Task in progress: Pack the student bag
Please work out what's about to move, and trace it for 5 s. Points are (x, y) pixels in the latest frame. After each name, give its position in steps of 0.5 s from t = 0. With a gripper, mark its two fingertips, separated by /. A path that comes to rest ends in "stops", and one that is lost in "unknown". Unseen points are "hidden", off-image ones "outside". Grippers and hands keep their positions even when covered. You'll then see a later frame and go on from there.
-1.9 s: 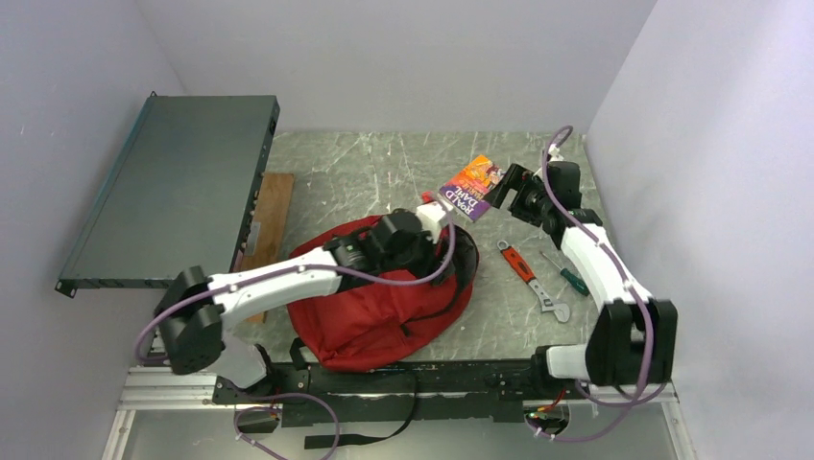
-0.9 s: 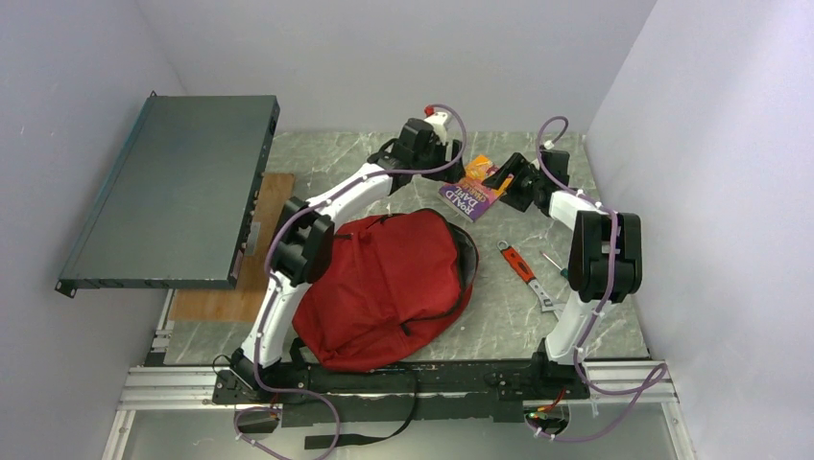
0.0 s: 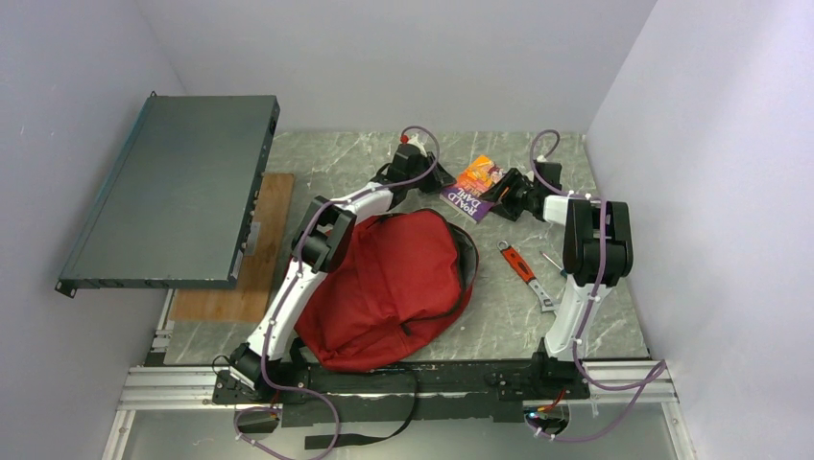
orange and purple paperback book: (473, 188) (479, 188) (481, 189) (481, 189) (481, 187) (479, 185) (476, 183) (469, 178) (463, 177) (454, 178) (440, 173)
robot's left gripper: (452, 183)/(455, 182) (457, 179)/(457, 179) (461, 172)/(462, 171) (453, 185)/(462, 183) (466, 182)/(466, 182) (466, 176)/(466, 176) (468, 173)/(468, 173) (456, 175)/(460, 170) (419, 167)/(449, 178) (445, 176)/(460, 212) (433, 189)/(434, 190)
robot's right gripper: (480, 197)/(491, 209) (488, 195)/(501, 215) (486, 195)/(492, 217) (484, 193)/(495, 213) (481, 194)/(492, 213) (485, 196)/(494, 219) (483, 190)/(485, 212) (483, 195)/(483, 196) (492, 170)/(492, 171) (470, 174)/(471, 175) (455, 167)/(463, 178)

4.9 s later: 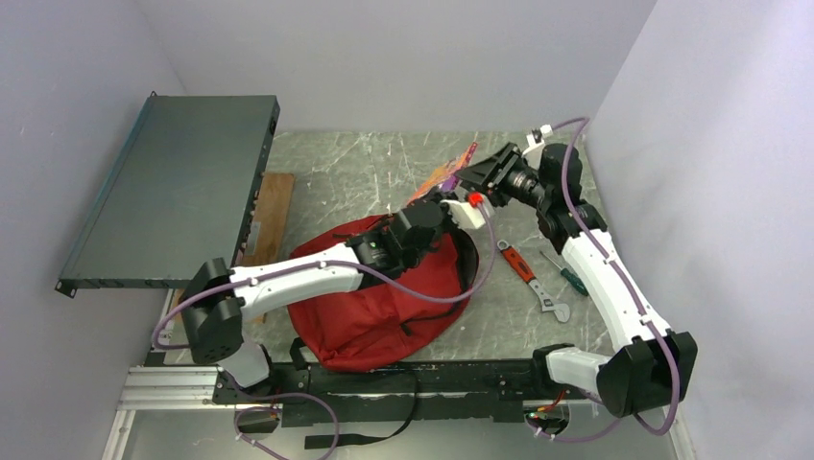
orange and purple paperback book: (445, 179) (400, 121) (443, 137) (441, 144) (469, 164) (548, 205) (559, 221) (544, 227) (479, 241) (434, 252) (413, 266)
robot's left gripper: (438, 190)/(438, 191) (376, 133)/(378, 133) (404, 143)/(404, 142) (403, 155)/(403, 154) (405, 190)/(428, 185) (451, 249)/(486, 263) (434, 264)/(449, 271) (435, 259)/(436, 260) (416, 257)/(416, 257) (406, 253)/(406, 253) (406, 252)/(406, 252)
robot's right gripper: (456, 173)/(462, 182) (444, 185)/(454, 195) (445, 178)/(437, 175) (450, 161)/(443, 163) (471, 152)/(473, 153) (543, 218)/(548, 219) (556, 235)/(561, 237) (540, 241)/(545, 241) (475, 250)/(479, 250) (433, 256)/(436, 256) (413, 269)/(415, 270)

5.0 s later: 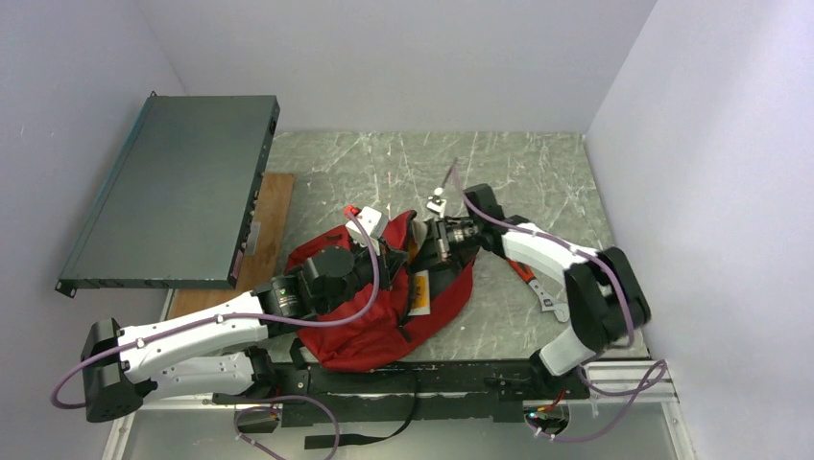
robot's left gripper: (407, 252)/(407, 252) (406, 252)/(406, 252) (405, 252)/(405, 252) (404, 252)/(404, 252) (404, 252)/(404, 252) (411, 257)/(411, 257) (441, 269)/(458, 280) (360, 241)/(389, 255) (326, 249)/(357, 262) stops
robot's right gripper: (408, 270)/(410, 272) (410, 260)/(417, 263) (395, 265)/(397, 266) (402, 256)/(406, 257) (405, 253)/(408, 254) (415, 256)/(419, 258) (471, 236)/(491, 238) (405, 225)/(423, 212) (381, 228)/(385, 209) (372, 228)/(372, 218) (376, 223)/(376, 220)

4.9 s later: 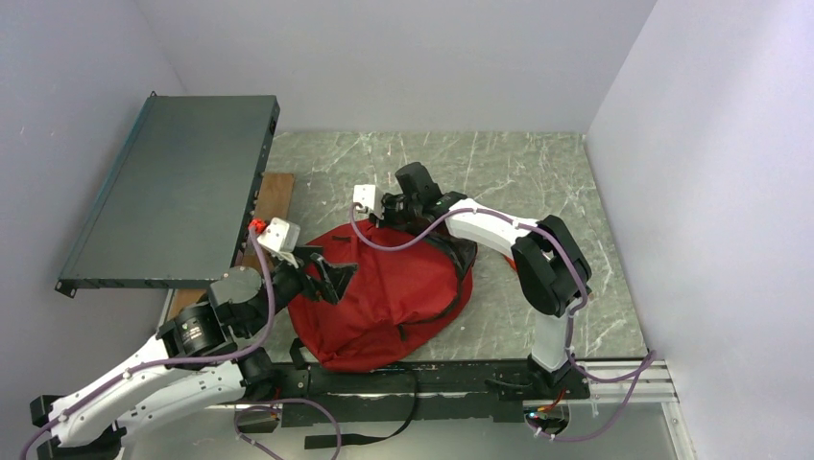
robot's left gripper: (324, 248)/(356, 263) (330, 243)/(364, 251) (347, 239)/(378, 240) (355, 238)/(380, 237) (396, 196)/(420, 208) (423, 223)/(427, 228) (421, 222)/(421, 222) stops
robot's right gripper: (376, 224)/(376, 220) (387, 216)/(387, 216) (395, 213)/(396, 213) (438, 199)/(438, 199) (444, 206)/(444, 206) (445, 207)/(445, 207) (480, 233)/(480, 233) (472, 235)/(476, 236) (447, 231)/(454, 237) (447, 222)/(451, 229) (449, 220)/(451, 224)

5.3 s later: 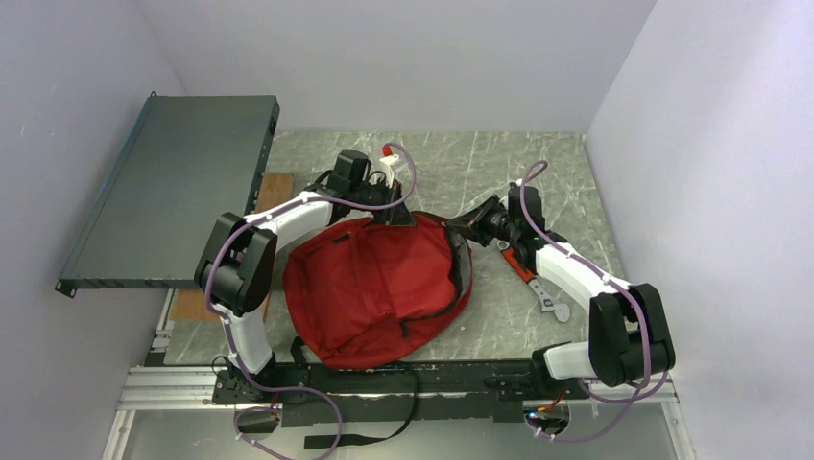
robot's left gripper: (415, 223)/(415, 223) (416, 222)/(416, 222) (407, 217)/(407, 217) (407, 219)/(407, 219) (407, 219)/(407, 220) (408, 220)/(408, 220) (408, 220)/(409, 221) (429, 219)/(443, 237) (429, 214)/(429, 214) (417, 206)/(417, 206) (389, 202)/(419, 206)
robot's right gripper: (450, 222)/(450, 222) (468, 229)/(468, 229) (487, 265)/(487, 266) (459, 240)/(471, 240) (445, 253)/(458, 250) (449, 242)/(458, 240) (453, 238)/(455, 238) (454, 243)/(454, 243) (468, 251)/(468, 251) (453, 305)/(453, 305) (446, 307)/(447, 307)

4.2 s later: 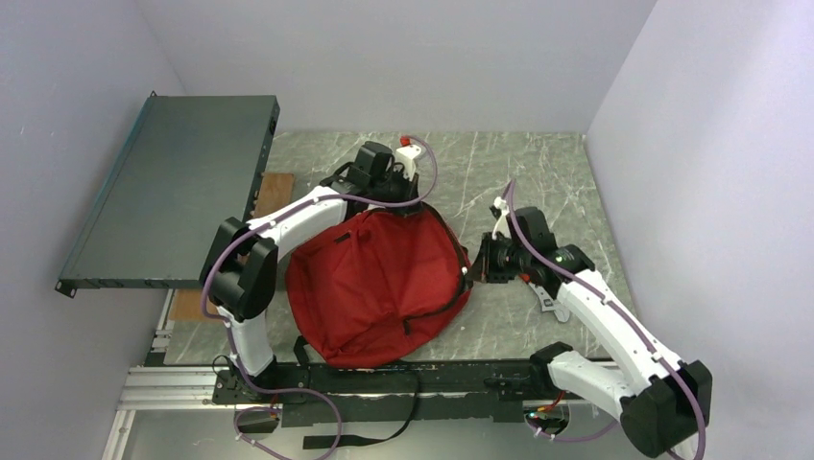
robot's left gripper: (421, 208)/(421, 208) (412, 204)/(419, 206) (415, 230)/(445, 230) (441, 262)/(462, 256) (445, 257)/(468, 251) (460, 248)/(463, 247) (448, 232)/(448, 232) (444, 204)/(444, 204) stops
robot's right gripper: (468, 276)/(468, 276) (446, 304)/(446, 304) (449, 304)/(449, 304) (455, 302)/(456, 302) (452, 307)/(452, 307) (454, 306)/(454, 306) (440, 319)/(440, 319) (416, 373)/(416, 373) (435, 309)/(445, 307) (442, 300)/(452, 299) (436, 297)/(445, 296)

